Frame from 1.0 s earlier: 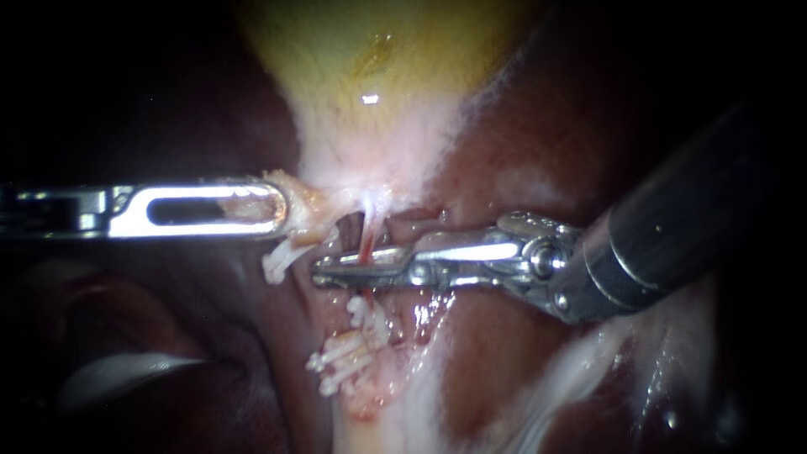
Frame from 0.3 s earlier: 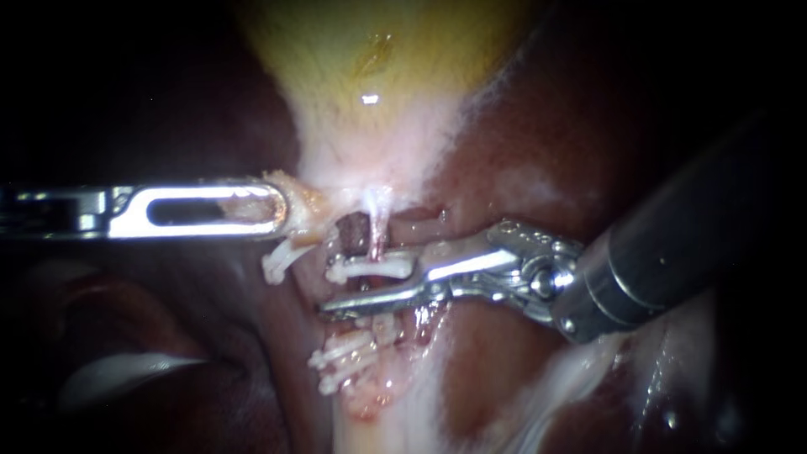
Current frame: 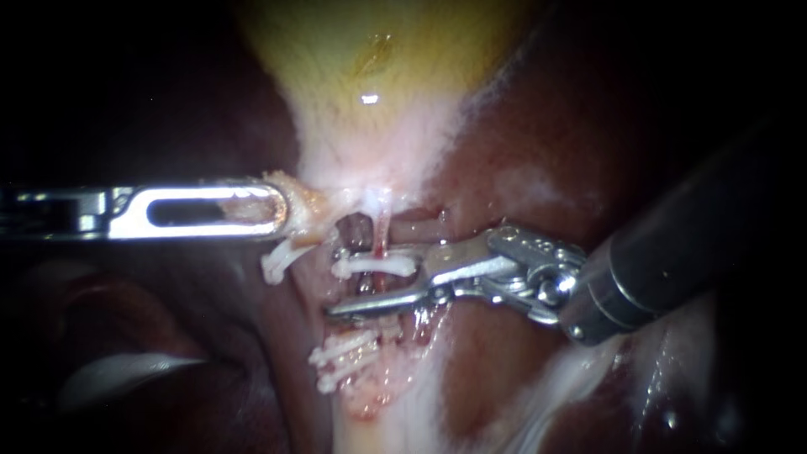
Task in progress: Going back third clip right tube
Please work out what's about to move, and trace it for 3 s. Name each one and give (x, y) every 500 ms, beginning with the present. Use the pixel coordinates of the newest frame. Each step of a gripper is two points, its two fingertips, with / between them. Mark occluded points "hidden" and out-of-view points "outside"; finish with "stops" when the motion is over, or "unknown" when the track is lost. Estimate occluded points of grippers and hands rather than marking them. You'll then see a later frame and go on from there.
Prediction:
white surgical clip: (375, 266) (383, 261) (383, 261) (384, 261) (389, 259) (396, 256) (401, 255)
thin reddish tube: (381, 261) (390, 259) (390, 259) (391, 259) (395, 258) (402, 258) (406, 257)
left gripper: (291, 209)/(288, 216) (290, 209)/(286, 216) (290, 211)/(286, 217) (292, 211)/(288, 217) (305, 210)/(301, 217) (334, 210)/(329, 216) (351, 209)/(345, 216)
right gripper: (349, 245)/(327, 313) (362, 237)/(361, 294) (425, 223)/(426, 293) (475, 215)/(478, 295) (489, 213)/(494, 295) stops

